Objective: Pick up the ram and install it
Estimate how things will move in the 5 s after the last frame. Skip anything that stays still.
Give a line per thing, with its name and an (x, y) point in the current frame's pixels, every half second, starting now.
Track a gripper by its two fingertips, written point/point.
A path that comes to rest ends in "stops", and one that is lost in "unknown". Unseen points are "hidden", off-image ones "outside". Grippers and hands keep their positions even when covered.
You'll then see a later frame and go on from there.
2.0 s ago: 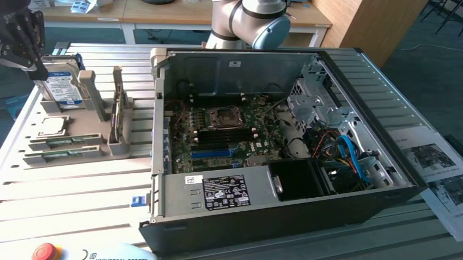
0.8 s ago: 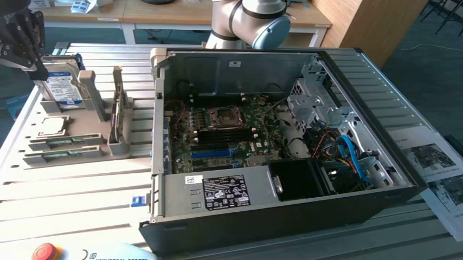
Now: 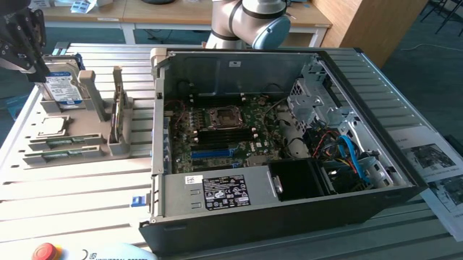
gripper: (45, 78)/(41, 83) (45, 79)/(42, 84) (45, 81)/(42, 86) (47, 83)/(43, 88) (48, 86)/(45, 91) (48, 88)/(45, 93) stops

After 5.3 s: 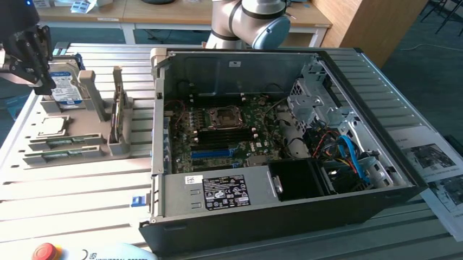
gripper: (50, 91)/(47, 96) (52, 93)/(49, 98) (53, 96)/(50, 101) (55, 98)/(52, 103) (56, 101)/(53, 106) (57, 103)/(54, 108) (58, 105)/(55, 110) (59, 106)/(56, 111) (60, 108)/(57, 113) stops

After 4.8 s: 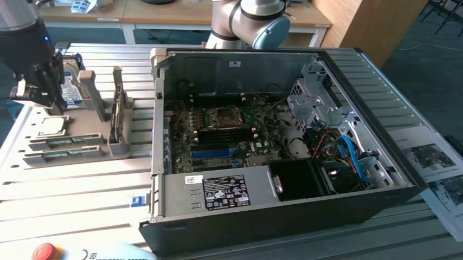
gripper: (61, 110)/(59, 115) (62, 111)/(59, 116) (63, 112)/(60, 117) (63, 113)/(61, 118) (64, 115)/(62, 120) (65, 117)/(63, 122) (66, 119)/(64, 124) (66, 119)/(64, 124) (66, 121)/(63, 126) (65, 123)/(63, 129) (65, 125)/(62, 130)

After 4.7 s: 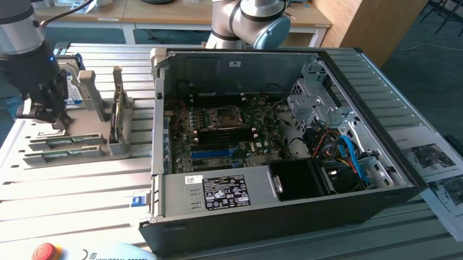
gripper: (65, 124)/(62, 129) (65, 125)/(62, 130) (65, 125)/(62, 130) (65, 126)/(63, 131) (65, 126)/(63, 131) (65, 126)/(63, 131) (66, 128)/(64, 133) (67, 129)/(65, 134) (68, 131)/(66, 136) (69, 132)/(67, 137) (70, 134)/(68, 139)

